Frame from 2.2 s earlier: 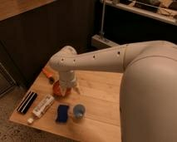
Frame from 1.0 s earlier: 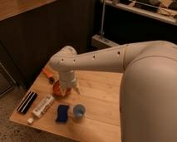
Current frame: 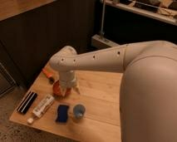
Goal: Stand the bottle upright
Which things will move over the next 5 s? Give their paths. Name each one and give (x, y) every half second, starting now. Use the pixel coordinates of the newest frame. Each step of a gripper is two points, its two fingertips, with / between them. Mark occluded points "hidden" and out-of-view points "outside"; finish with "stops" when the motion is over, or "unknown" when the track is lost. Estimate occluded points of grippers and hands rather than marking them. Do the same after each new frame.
robot's right gripper: (62, 93)/(79, 91) (62, 93)/(79, 92) (62, 93)/(79, 92) (62, 93)/(79, 92) (62, 93)/(79, 91) (59, 93)/(76, 86) (58, 101)/(70, 87) (57, 102)/(68, 87) (46, 102)/(51, 84) (40, 110)/(35, 92) (39, 119)/(26, 104)

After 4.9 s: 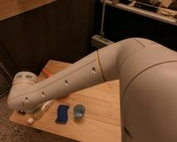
robot's right gripper: (39, 119)/(26, 104) (38, 118)/(25, 104) (29, 119)/(11, 109) (29, 124)/(10, 116) (24, 131)/(5, 124) (26, 130)/(8, 123) (27, 129)/(11, 122) (30, 129)/(15, 121) (30, 129)/(15, 121) (32, 128)/(18, 120) (32, 128)/(19, 120)

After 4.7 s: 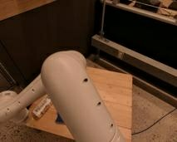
robot's right gripper: (33, 128)/(19, 119) (32, 128)/(19, 120) (33, 128)/(20, 120) (34, 128)/(22, 120) (32, 128)/(22, 121) (31, 128)/(22, 121) (32, 128)/(23, 122) stops

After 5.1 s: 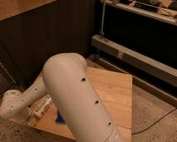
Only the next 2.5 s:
robot's right gripper: (33, 127)/(23, 121) (33, 127)/(23, 121) (33, 127)/(23, 121) (33, 127)/(23, 121) (30, 126)/(25, 122) (30, 125)/(25, 121)

